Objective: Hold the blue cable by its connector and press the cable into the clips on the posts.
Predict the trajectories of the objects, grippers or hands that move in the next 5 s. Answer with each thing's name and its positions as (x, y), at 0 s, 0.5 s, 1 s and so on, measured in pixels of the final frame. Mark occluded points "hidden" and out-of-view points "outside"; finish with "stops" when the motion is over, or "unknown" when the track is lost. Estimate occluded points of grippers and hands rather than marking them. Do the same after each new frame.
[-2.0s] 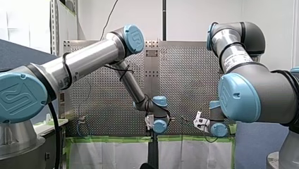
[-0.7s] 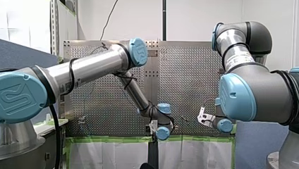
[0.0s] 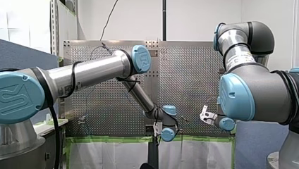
robot's left gripper: (175, 124) (176, 121) (176, 119) (177, 118) (174, 113) (171, 112) (171, 112) (172, 113) (172, 119) (175, 125) (179, 124)
robot's right gripper: (208, 118) (208, 117) (208, 115) (207, 116) (206, 113) (205, 113) stops

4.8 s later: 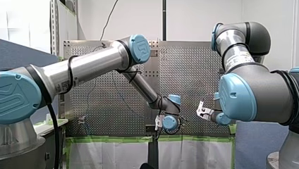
blue cable: (132, 106) (132, 107) (132, 108) (132, 109) (132, 109) (131, 109) (129, 108) (127, 107) (123, 106) stops
robot's left gripper: (178, 123) (180, 120) (183, 119) (184, 124) (185, 124) (183, 125) (180, 117) (176, 111) (173, 104) (168, 108) (168, 109)
robot's right gripper: (203, 113) (204, 114) (204, 115) (204, 115) (203, 115) (204, 116) (207, 121) (207, 126) (207, 130) (207, 128) (205, 128)

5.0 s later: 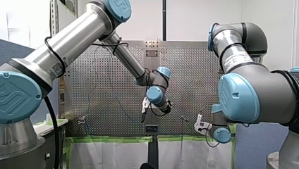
robot's left gripper: (168, 109) (168, 105) (169, 116) (169, 119) (167, 114) (167, 123) (166, 123) (168, 117) (166, 123) (166, 130) (164, 129)
robot's right gripper: (205, 128) (205, 128) (203, 127) (202, 127) (200, 127) stops

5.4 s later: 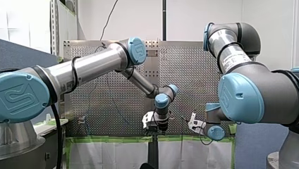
blue cable: (118, 108) (119, 110) (119, 110) (121, 110) (123, 110) (126, 109) (129, 108) stops
robot's left gripper: (163, 130) (164, 142) (167, 141) (173, 140) (171, 135) (172, 123) (171, 124) (173, 123) (173, 123) (174, 120) (175, 118)
robot's right gripper: (198, 126) (198, 126) (198, 126) (198, 126) (201, 126) (204, 125) (211, 124) (213, 122) (213, 119) (213, 119) (213, 117)

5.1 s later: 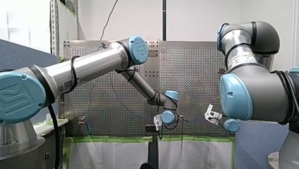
robot's left gripper: (175, 118) (174, 121) (173, 122) (171, 116) (174, 118) (173, 122) (172, 119) (173, 118) (169, 117) (165, 116) (164, 117)
robot's right gripper: (213, 116) (213, 116) (212, 115) (212, 111) (209, 110) (207, 109) (208, 113) (209, 116) (211, 115) (211, 114) (215, 114)

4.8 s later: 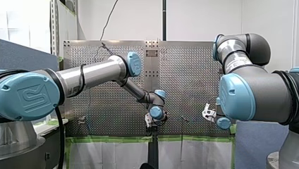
blue cable: (128, 106) (128, 106) (128, 106) (129, 106) (130, 106) (132, 106) (134, 105) stops
robot's left gripper: (165, 117) (164, 117) (162, 117) (166, 119) (171, 122) (185, 123) (189, 125) (187, 123) (187, 118) (187, 121) (185, 122)
robot's right gripper: (213, 113) (219, 115) (225, 120) (228, 122) (225, 122) (221, 121) stops

